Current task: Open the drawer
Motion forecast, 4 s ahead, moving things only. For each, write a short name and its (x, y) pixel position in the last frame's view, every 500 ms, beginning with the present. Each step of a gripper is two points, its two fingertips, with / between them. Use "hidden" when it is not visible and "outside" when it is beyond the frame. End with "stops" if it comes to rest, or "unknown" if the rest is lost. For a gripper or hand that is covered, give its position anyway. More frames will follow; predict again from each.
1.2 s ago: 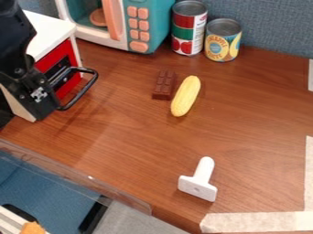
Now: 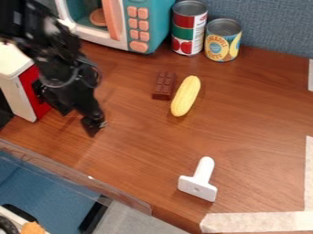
wooden drawer with red front: (30, 73) (30, 73) (30, 73) (30, 73) (34, 74) (39, 76) (46, 80) (58, 85) (71, 90)
beige potato: hidden hidden hidden hidden hidden (34, 68) (42, 71) (56, 75) (71, 80)
blue cloth: hidden hidden hidden hidden hidden hidden hidden (51, 66) (62, 71)
black robot gripper: (91, 136)/(96, 132) (99, 118)/(102, 115) (98, 114)/(101, 112) (90, 112)/(93, 110) (88, 107)/(91, 106) (89, 105)/(94, 103) (99, 108)/(103, 106) (115, 118)/(120, 116) (131, 124)/(136, 123)

